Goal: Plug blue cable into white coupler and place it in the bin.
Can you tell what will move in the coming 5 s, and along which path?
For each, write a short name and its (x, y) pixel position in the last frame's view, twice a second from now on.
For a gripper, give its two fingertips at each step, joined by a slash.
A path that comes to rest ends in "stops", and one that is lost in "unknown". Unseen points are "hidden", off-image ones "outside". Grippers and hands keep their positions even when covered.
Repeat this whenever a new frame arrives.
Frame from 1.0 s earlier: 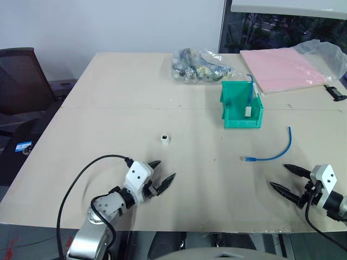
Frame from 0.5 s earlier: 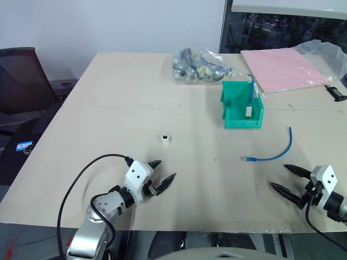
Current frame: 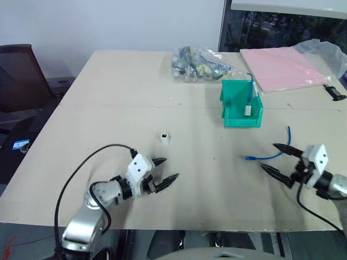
blue network cable: (274, 153) (274, 153) (270, 157) (242, 149) (241, 148) (243, 148) (239, 137) (259, 132) (260, 134) (265, 130) (272, 121)
left gripper: (167, 159)/(179, 174) (185, 153)/(189, 177) (188, 148)/(192, 171) (196, 140)/(201, 163) (207, 139)/(210, 157) (209, 144)/(210, 152) (210, 146)/(213, 149) (232, 147)/(234, 150) (231, 150)/(234, 153) (212, 142)/(218, 146) (164, 119)/(179, 127)
right gripper: (273, 144)/(260, 164) (251, 151)/(246, 167) (238, 153)/(236, 159) (220, 143)/(217, 158) (249, 145)/(239, 166) (255, 146)/(243, 167) (256, 147)/(243, 167) (240, 141)/(234, 151) (238, 141)/(235, 147) (239, 140)/(237, 143) (245, 131)/(243, 135)

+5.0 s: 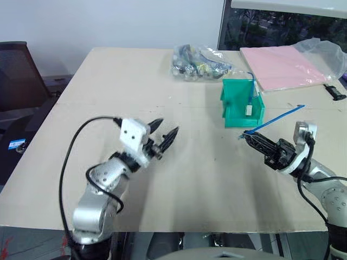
blue network cable: (272, 121) (267, 120) (268, 122) (268, 114) (252, 115) (244, 117) (245, 112) (247, 108) (252, 92) (251, 88) (249, 85)
white coupler: (165, 139) (165, 139) (170, 137) (187, 136) (219, 151) (219, 151) (219, 147) (220, 143) (227, 123) (231, 115) (234, 108)
left gripper: (164, 119)/(179, 127) (162, 135)/(176, 141) (165, 133)/(176, 136) (189, 133)/(196, 136) (223, 148)/(226, 158) (221, 146)/(225, 158) (221, 139)/(225, 154) (220, 131)/(226, 151) (209, 112)/(221, 131) (196, 109)/(211, 127) (182, 113)/(200, 129)
right gripper: (245, 131)/(243, 135) (239, 132)/(236, 136) (240, 134)/(237, 138) (237, 129)/(233, 134) (224, 138)/(221, 143) (220, 142)/(219, 148) (222, 137)/(219, 143) (223, 132)/(220, 137) (240, 111)/(233, 117) (262, 101)/(249, 110) (278, 106)/(261, 120)

